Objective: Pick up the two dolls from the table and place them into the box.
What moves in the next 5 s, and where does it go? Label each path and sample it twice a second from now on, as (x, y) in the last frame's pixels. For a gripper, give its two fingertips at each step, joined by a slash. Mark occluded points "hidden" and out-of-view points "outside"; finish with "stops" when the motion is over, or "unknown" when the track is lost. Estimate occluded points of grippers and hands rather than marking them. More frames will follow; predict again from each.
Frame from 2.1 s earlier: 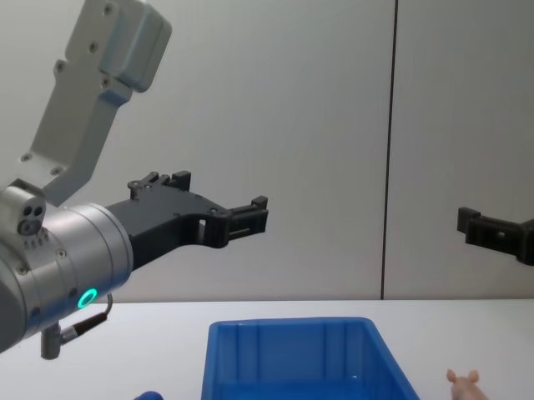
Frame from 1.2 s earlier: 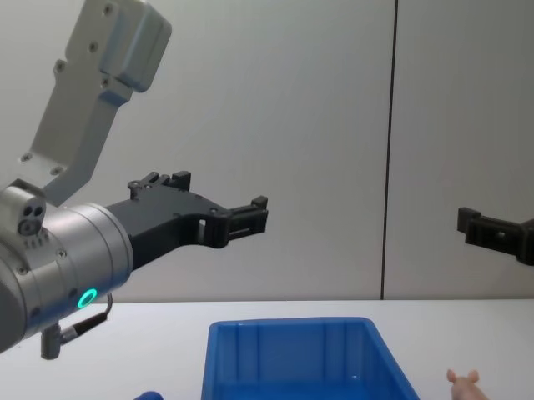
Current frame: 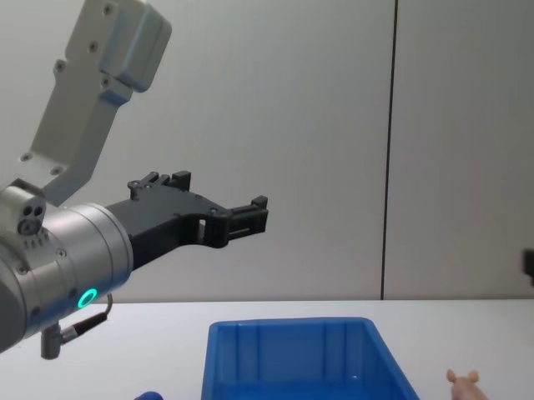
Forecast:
brown toy lion: hidden hidden hidden hidden hidden hidden hidden (530, 335) (501, 297) (440, 252) (352, 251)
robot's right gripper: (524, 264)/outside outside outside outside outside outside outside outside (500, 294)/(525, 290) (431, 243)/(455, 238) (346, 243)/(368, 237)

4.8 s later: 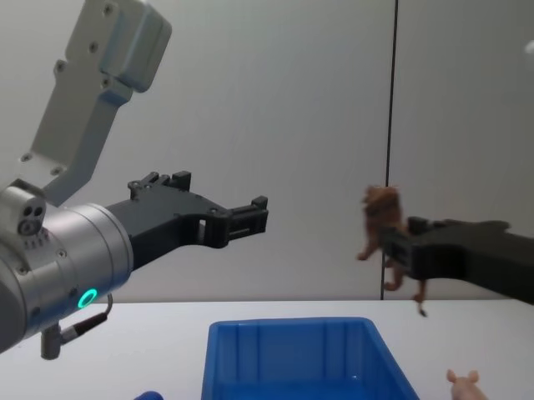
brown toy lion: (390, 240) (295, 268) (263, 317) (288, 326) (329, 376) (345, 397) stops
robot's right gripper: (383, 238)/(406, 233) (288, 271)/(309, 264) (255, 319)/(276, 309) (281, 328)/(302, 318) (277, 338)/(322, 316) (303, 320)/(366, 291) (380, 315)/(446, 291) (412, 367)/(482, 343) (470, 398)/outside outside outside

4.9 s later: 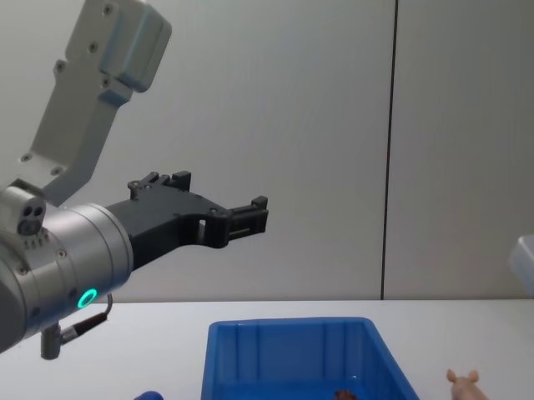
pink toy pig: (468, 392) (469, 389) (470, 387) (458, 343) (422, 278) (358, 289) (281, 370) (265, 389) stops
robot's left gripper: (186, 178)/(257, 204) (186, 178)/(257, 204) (186, 178)/(257, 204) (186, 178)/(257, 204) (186, 178)/(257, 204) (186, 178)/(257, 204) (186, 178)/(257, 204) (186, 178)/(257, 204) (186, 178)/(257, 204) (175, 189)/(246, 213) (115, 239)/(186, 263)
robot's right gripper: outside outside outside (452, 383)/(479, 373) (402, 305)/(428, 296) (342, 309)/(367, 299) (284, 357)/(338, 336) (277, 356)/(342, 330) (344, 309)/(409, 288) (442, 298)/(512, 282) (491, 298)/outside

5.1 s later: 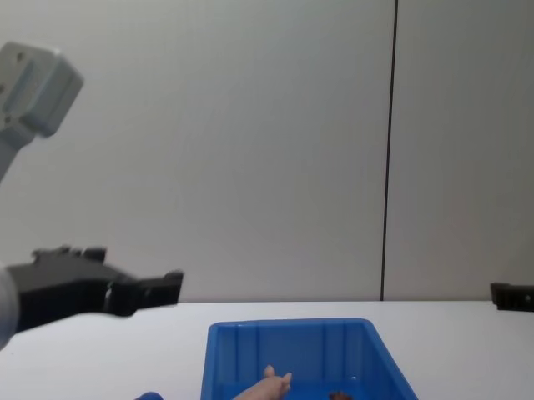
small blue toy: (149, 398) (149, 398) (149, 398) (149, 398) (149, 398) (149, 398) (149, 397) (149, 397) (143, 383) (131, 362) (122, 307)
robot's left gripper: (100, 256)/(171, 280) (70, 318)/(137, 344) (84, 343)/(144, 372) (100, 365)/(157, 395) (118, 381)/outside (119, 391)/outside (118, 392)/outside outside outside (129, 389)/outside (107, 302)/(129, 312)
robot's right gripper: (495, 298)/outside (507, 298)/outside (510, 298)/outside stops

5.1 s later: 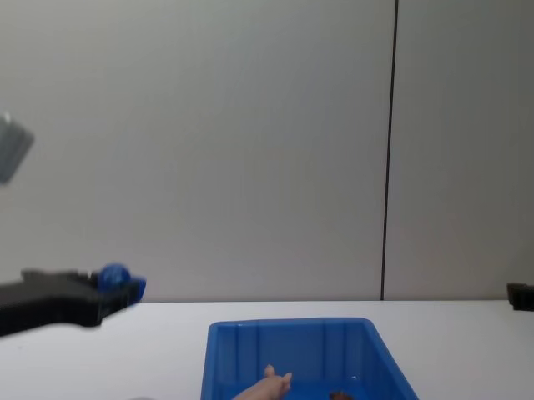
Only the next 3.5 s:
small blue toy: (121, 286) (155, 236) (224, 255) (284, 328) (320, 373) hidden hidden hidden
robot's left gripper: (107, 283)/(129, 292) (146, 230)/(163, 237) (217, 253)/(229, 258) (292, 288)/(312, 299) (295, 286)/(336, 309) (243, 258)/(294, 281) (172, 224)/(229, 243) unknown

